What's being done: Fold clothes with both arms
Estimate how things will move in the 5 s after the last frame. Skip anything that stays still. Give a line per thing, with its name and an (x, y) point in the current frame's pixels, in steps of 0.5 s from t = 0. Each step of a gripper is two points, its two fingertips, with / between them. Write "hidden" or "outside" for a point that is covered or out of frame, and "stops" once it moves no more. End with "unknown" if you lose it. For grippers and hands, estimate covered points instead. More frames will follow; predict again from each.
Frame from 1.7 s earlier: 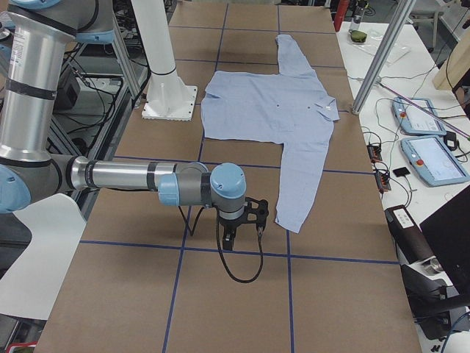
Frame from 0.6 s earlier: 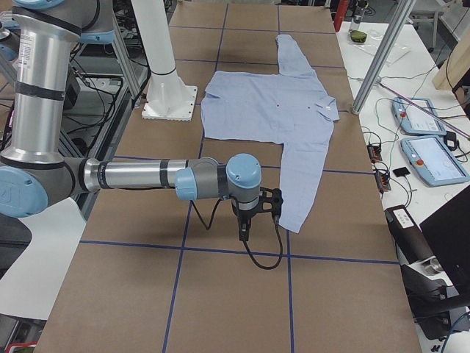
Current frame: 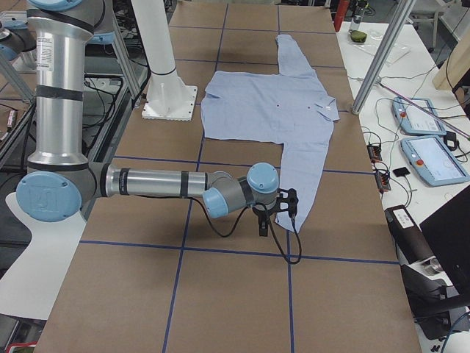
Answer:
robot's right gripper: (263, 207)/(262, 231) (278, 209)/(279, 231) (277, 206)/(279, 225) (279, 207)/(280, 222) (282, 212)/(282, 226) (282, 215)/(282, 228) (280, 214)/(280, 228) stops

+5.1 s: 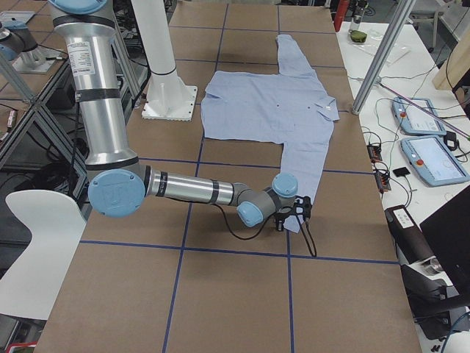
light blue long-sleeved shirt: (276, 119) (276, 117) (276, 116) (275, 114) (274, 112) (273, 108) (271, 105) stops
robot's right gripper: (279, 218)/(279, 227) (280, 221)/(280, 221) (287, 208)/(287, 208) (296, 171)/(296, 172) (308, 130)/(308, 130) (302, 87)/(302, 87) (301, 64)/(301, 64) (303, 62)/(303, 62) (296, 70)/(296, 70) (291, 78)/(291, 78) (288, 74)/(289, 76)

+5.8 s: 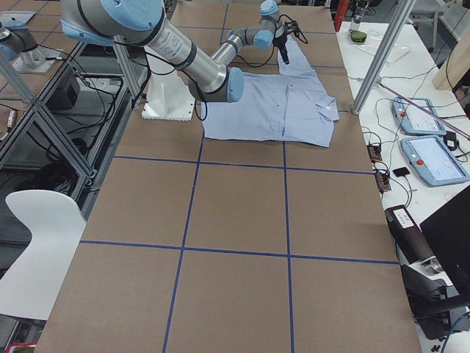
robot's left gripper: outside/(272, 3) (281, 12)/(279, 17) (287, 21)/(287, 26) (284, 34)/(284, 38) stops
robot's right gripper: (284, 53)/(288, 65) (284, 53)/(285, 66) (278, 78)/(278, 92) (279, 91)/(282, 104) (279, 93)/(281, 107) stops

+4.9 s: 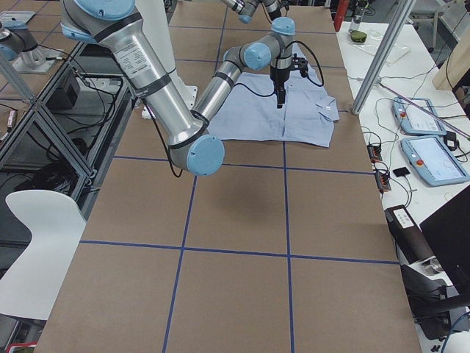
robot's left gripper: (282, 33)/(283, 37) (283, 34)/(283, 37) (283, 34)/(283, 36) (283, 34)/(284, 36) (283, 34)/(283, 36) (283, 35)/(284, 36) (283, 36)/(283, 36) (285, 36)/(285, 36) (289, 38)/(289, 38) (294, 39)/(294, 39) (300, 41)/(300, 41)
robot's right gripper: (276, 94)/(279, 108) (276, 95)/(279, 109) (276, 95)/(279, 109) (276, 95)/(279, 109) (276, 96)/(279, 110) (276, 96)/(279, 109) (276, 96)/(279, 110) (276, 97)/(279, 110) (276, 97)/(279, 111) (275, 97)/(278, 111) (274, 104)/(276, 118)

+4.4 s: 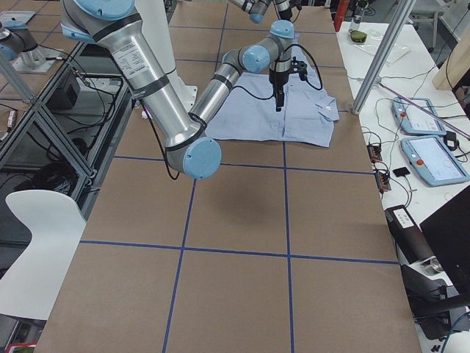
robot's left gripper: (292, 39)/(292, 39) (298, 40)/(298, 40) (303, 48)/(303, 49) (302, 56)/(302, 56) (302, 62)/(302, 62) (300, 69)/(300, 69) (290, 87)/(290, 87) (286, 100)/(287, 100) (282, 108)/(282, 108) (276, 109)/(281, 109) (269, 93)/(276, 92)
robot's right gripper: (275, 97)/(278, 111) (274, 101)/(277, 115) (271, 111)/(272, 126) (270, 113)/(271, 127) (271, 112)/(272, 127) (272, 112)/(272, 127) (271, 113)/(272, 128) (271, 112)/(272, 127) (271, 113)/(272, 128) (266, 114)/(266, 129) (261, 112)/(261, 127)

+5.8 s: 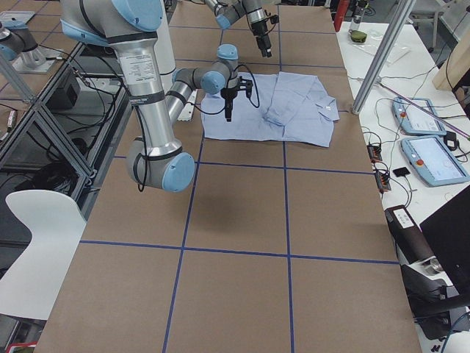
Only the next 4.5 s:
robot's right gripper: (232, 108)/(231, 121) (216, 117)/(213, 131) (212, 125)/(210, 139) (209, 129)/(206, 141) (209, 129)/(206, 140) (210, 130)/(207, 140) (210, 131)/(208, 140) stops

